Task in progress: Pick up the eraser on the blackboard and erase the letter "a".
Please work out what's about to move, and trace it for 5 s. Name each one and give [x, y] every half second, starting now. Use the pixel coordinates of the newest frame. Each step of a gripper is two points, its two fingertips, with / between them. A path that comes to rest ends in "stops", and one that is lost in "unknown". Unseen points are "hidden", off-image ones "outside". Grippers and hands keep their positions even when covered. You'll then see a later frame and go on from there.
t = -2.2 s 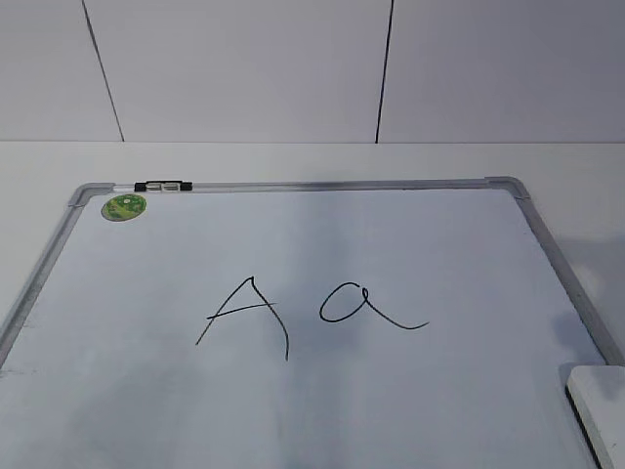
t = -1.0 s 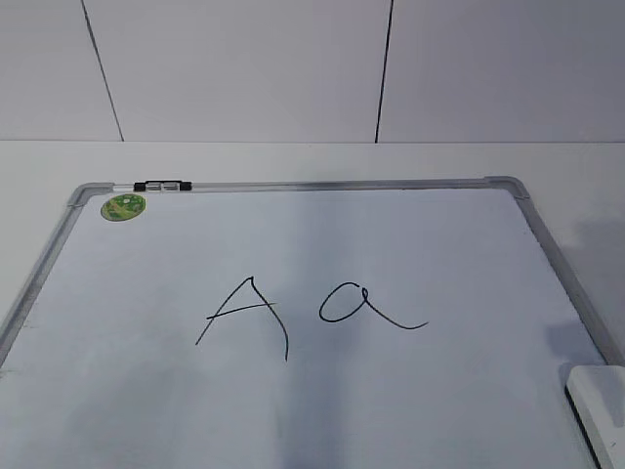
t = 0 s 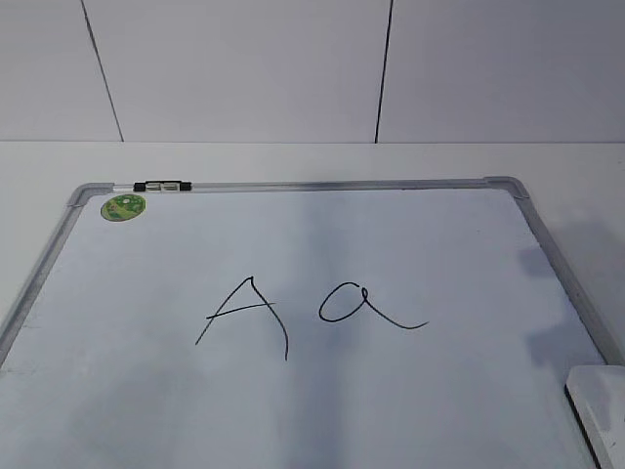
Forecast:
robot's right gripper: outside outside outside outside outside [623, 437]/outside [606, 450]/outside [596, 453]/outside [596, 454]/outside [594, 462]/outside [599, 461]/outside

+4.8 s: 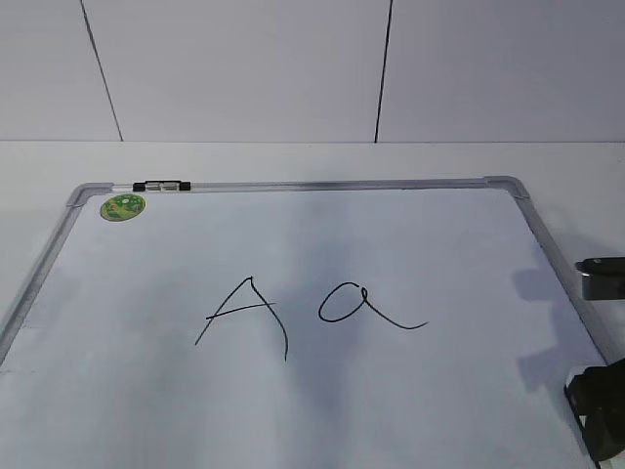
white board eraser: [623, 436] [623, 436] [623, 436] [623, 436] [623, 436] [623, 436] [623, 436] [623, 436] [623, 436] [623, 414] [604, 332]
robot's left gripper: outside outside outside outside outside/[30, 279] [16, 283]/[37, 285] [16, 288]/[35, 289] [19, 291]/[37, 292] [30, 293]/[35, 293] stops
robot's right gripper: [599, 461]/outside [599, 461]/outside [599, 461]/outside [600, 461]/outside [599, 461]/outside [600, 461]/outside [600, 461]/outside [600, 461]/outside [600, 461]/outside [599, 449]/outside [595, 336]/outside

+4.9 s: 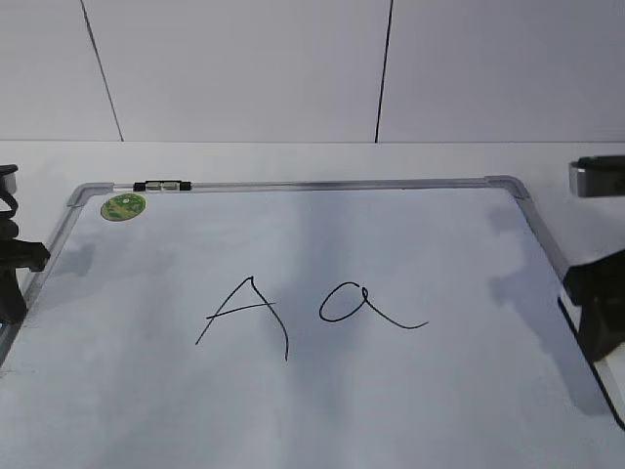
white board eraser: [623, 355] [543, 264] [466, 281] [400, 302] [369, 313] [351, 319] [385, 299] [373, 305] [345, 317] [363, 331] [406, 344]
robot's right gripper: [601, 368]/outside [509, 269]/[573, 255] [415, 245]/[471, 230] [370, 301]/[421, 288] [341, 312]/[385, 293] [321, 327]/[362, 296] [374, 295]/[415, 268] [357, 303]/[398, 278] [310, 323]/[353, 295] [315, 328]/[357, 299] [384, 355]/[426, 322]

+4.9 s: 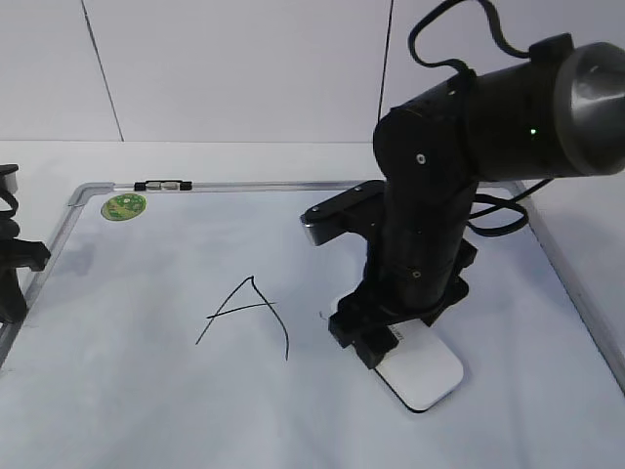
white board eraser: [396, 348] [454, 323] [411, 331] [425, 317] [401, 322] [361, 334] [332, 308] [374, 263] [443, 208] [512, 253] [568, 292]
robot's right gripper: [372, 359]/[414, 324] [441, 321]/[487, 300] [367, 339]/[411, 310] [423, 307]/[467, 285] [350, 333]/[392, 304] [336, 345]/[379, 314] [304, 312]/[346, 284] [346, 262]/[385, 235] [414, 212]/[461, 188] [507, 299]/[562, 275] [546, 293]/[605, 283]

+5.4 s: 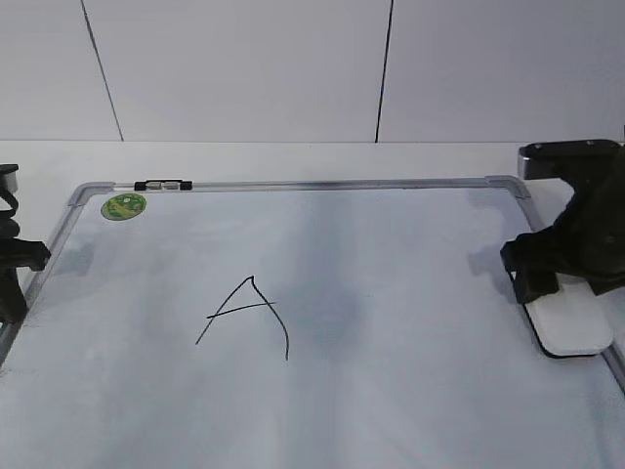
robot's left gripper: [32, 293]/[34, 293] [32, 293]/[34, 293] [32, 293]/[34, 293] [15, 287]/[39, 288] outside/[24, 203] outside stops
robot's right gripper: [528, 302]/[583, 293] [523, 307]/[581, 301] [543, 270]/[609, 262] [622, 198]/outside outside outside outside stops

